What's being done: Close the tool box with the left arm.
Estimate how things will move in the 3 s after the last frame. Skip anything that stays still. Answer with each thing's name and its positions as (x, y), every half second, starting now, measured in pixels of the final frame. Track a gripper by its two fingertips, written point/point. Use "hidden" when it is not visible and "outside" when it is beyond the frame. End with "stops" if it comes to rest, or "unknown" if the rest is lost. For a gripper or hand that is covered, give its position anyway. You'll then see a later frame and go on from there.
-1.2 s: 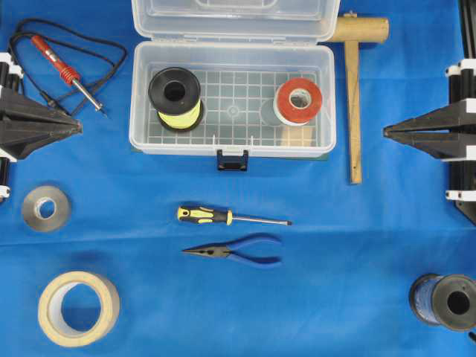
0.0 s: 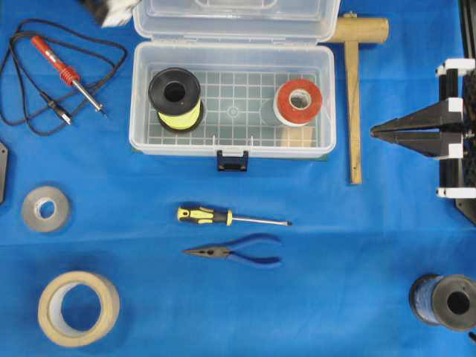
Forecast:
clear plastic tool box lid: (236, 15) (236, 15) (236, 15) (236, 14) (238, 18) (236, 49) (234, 86)
robot's left gripper: outside outside outside outside outside/(219, 59) (195, 95)/(191, 157) (160, 91)/(157, 156)
robot's right gripper: (400, 117)/(400, 106) (393, 119)/(393, 109) (393, 116)/(392, 106) (392, 112)/(392, 102) (392, 112)/(392, 102) (392, 113)/(392, 102) (395, 111)/(395, 101)

